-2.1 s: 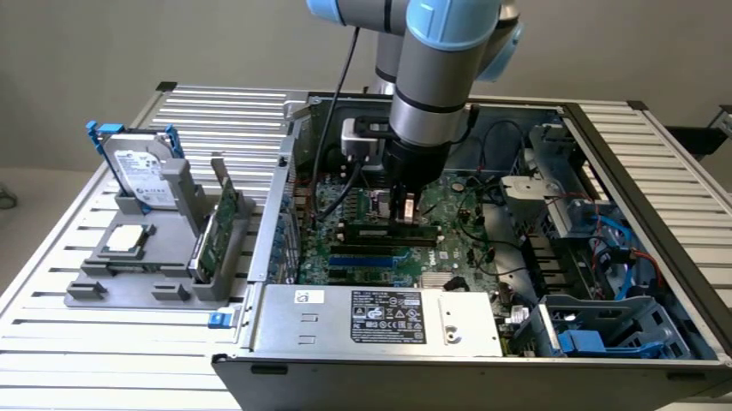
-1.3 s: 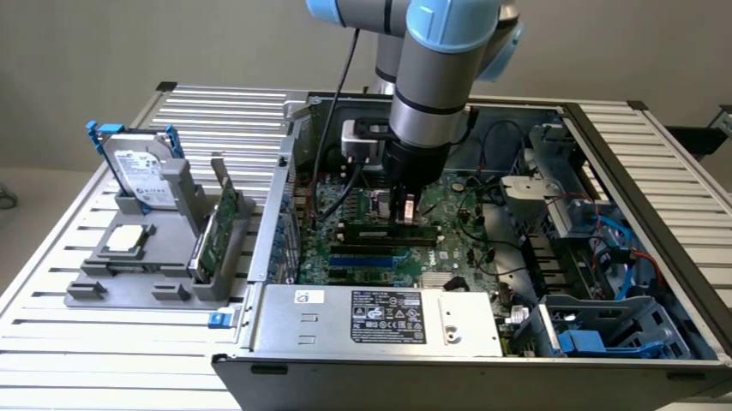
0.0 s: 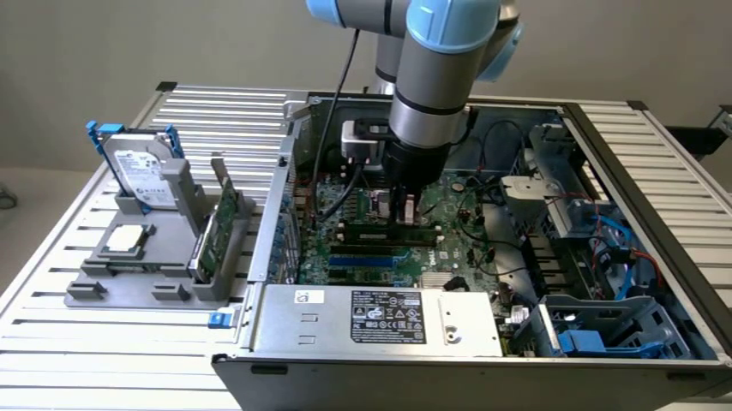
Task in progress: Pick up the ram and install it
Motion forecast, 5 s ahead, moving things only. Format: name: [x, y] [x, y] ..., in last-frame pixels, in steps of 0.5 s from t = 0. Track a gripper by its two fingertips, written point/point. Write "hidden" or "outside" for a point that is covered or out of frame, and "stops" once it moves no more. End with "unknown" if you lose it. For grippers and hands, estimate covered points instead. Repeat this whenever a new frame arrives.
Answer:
gripper: [393, 230]/[393, 233] [393, 222]/[394, 235] [394, 213]/[395, 225] [395, 209]/[396, 216] [395, 213]/[395, 213] [395, 213]/[395, 213] [395, 213]/[395, 213] [394, 213]/[394, 213] [389, 216]/[389, 216] [389, 220]/[389, 220] [388, 222]/[388, 222]

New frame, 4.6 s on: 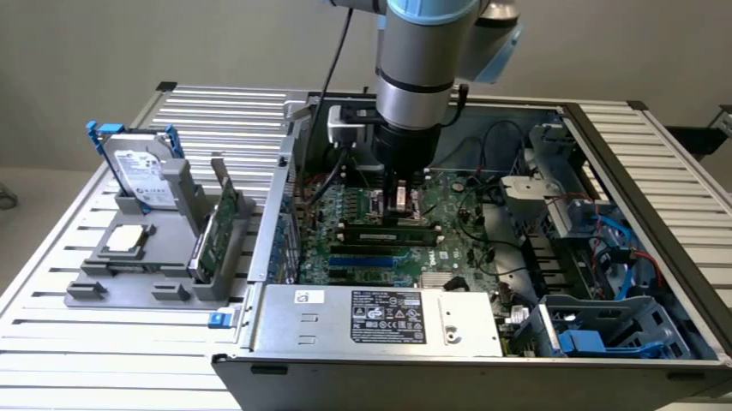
gripper: [389, 221]/[389, 221] [388, 222]/[388, 222] [387, 223]/[387, 223] [386, 224]/[387, 225] [386, 225]/[386, 226] [386, 226]/[386, 227] [386, 227]/[386, 227] [386, 227]/[386, 227] [387, 219]/[387, 219] [394, 213]/[394, 213] [401, 208]/[401, 208]

